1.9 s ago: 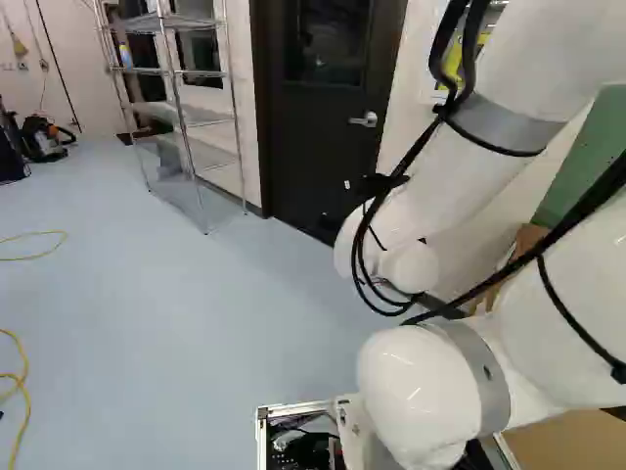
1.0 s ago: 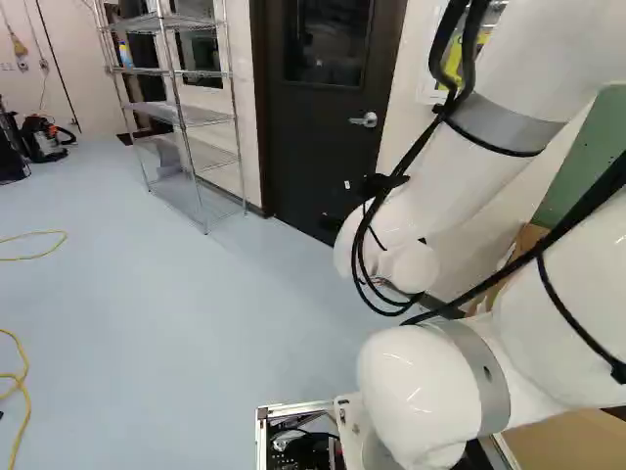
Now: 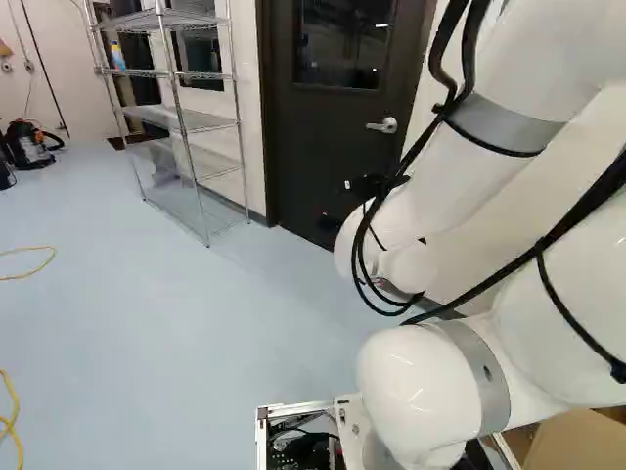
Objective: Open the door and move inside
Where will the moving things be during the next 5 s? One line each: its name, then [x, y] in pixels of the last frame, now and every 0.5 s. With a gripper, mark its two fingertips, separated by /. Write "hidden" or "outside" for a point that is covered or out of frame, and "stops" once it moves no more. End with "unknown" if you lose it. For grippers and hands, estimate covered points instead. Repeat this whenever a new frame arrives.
dark door with window and lever handle: [338, 119] [338, 124] [327, 127] [308, 130] [290, 134] [273, 138] [252, 143] [238, 148] [241, 150] stops

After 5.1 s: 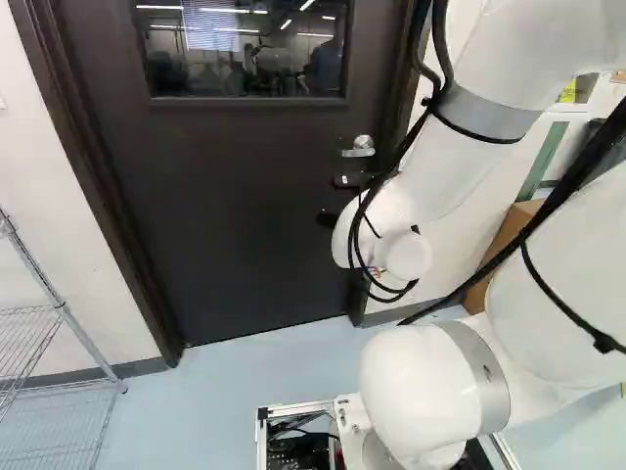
robot's right gripper: [323, 209]/[364, 207] [322, 201]/[363, 199] [322, 187]/[363, 186] [321, 174]/[363, 173] [321, 161]/[363, 160] [321, 148]/[363, 147] [320, 135]/[362, 132] [319, 133]/[360, 129] [318, 139]/[357, 135] [317, 149]/[355, 146] [316, 160]/[353, 156]

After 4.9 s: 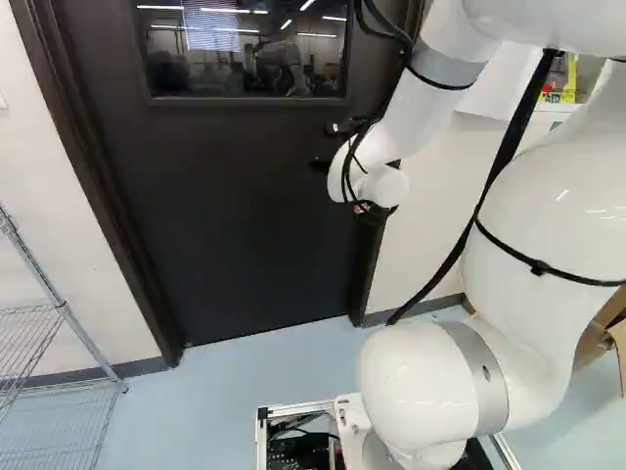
dark door with window and lever handle: [245, 151] [244, 150] [244, 149] [244, 149] [244, 149] [242, 148] [240, 146] [236, 144] [231, 142] [227, 141] [224, 139]
robot's right gripper: [316, 158]/[354, 154] [316, 168]/[352, 164] [315, 178]/[351, 174] [316, 179]/[351, 175] [312, 177]/[346, 172] [309, 174]/[342, 168] [307, 171]/[338, 165] [305, 166]/[335, 161] [303, 163]/[331, 157] [300, 160]/[327, 153] [299, 158]/[325, 151]

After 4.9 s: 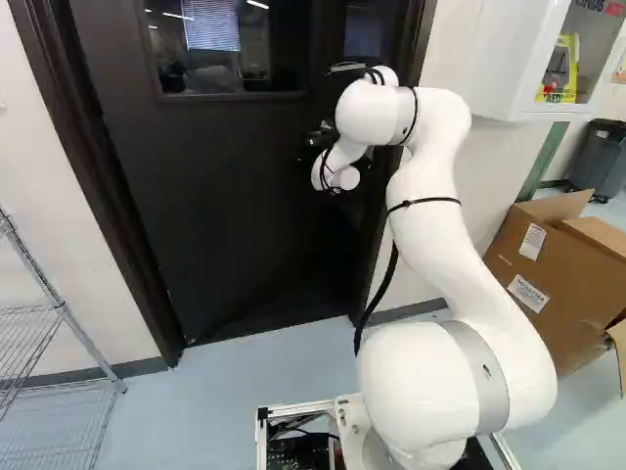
robot's right gripper: [299, 158]/[326, 151] [299, 157]/[325, 150] [296, 160]/[323, 153] [290, 163]/[317, 156] [282, 167]/[311, 159] [272, 167]/[300, 158] [263, 165]/[291, 155] [259, 163]/[286, 154] [256, 161]/[283, 152] [255, 163]/[282, 153] [256, 166]/[284, 157]

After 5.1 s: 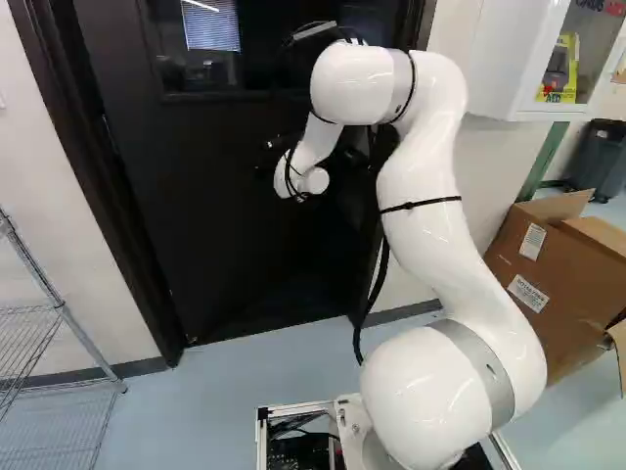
dark door with window and lever handle: [213, 136] [213, 136] [213, 136] [213, 136] [213, 136] [213, 136] [213, 136] [217, 136] [216, 139] [208, 143] [189, 150]
robot's right gripper: [257, 167]/[285, 157] [266, 169]/[296, 161] [276, 172]/[307, 165] [285, 175]/[318, 170] [294, 180]/[328, 176] [301, 186]/[338, 182] [309, 193]/[347, 189] stops

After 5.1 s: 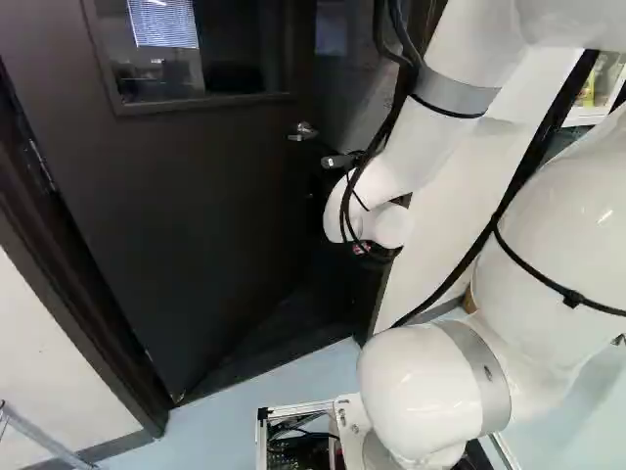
dark door with window and lever handle: [185, 152] [180, 160] [191, 166] [195, 173] [191, 178] [191, 178] [191, 178] [190, 178] [188, 177] [183, 177] [175, 176]
robot's right gripper: [310, 194]/[349, 190] [310, 194]/[349, 190] [310, 194]/[349, 190] [310, 194]/[349, 190] [310, 194]/[349, 190] [310, 194]/[349, 190] [307, 192]/[345, 188] [299, 190]/[336, 185] [290, 188]/[327, 182] [279, 187]/[315, 181] [267, 186]/[303, 179]

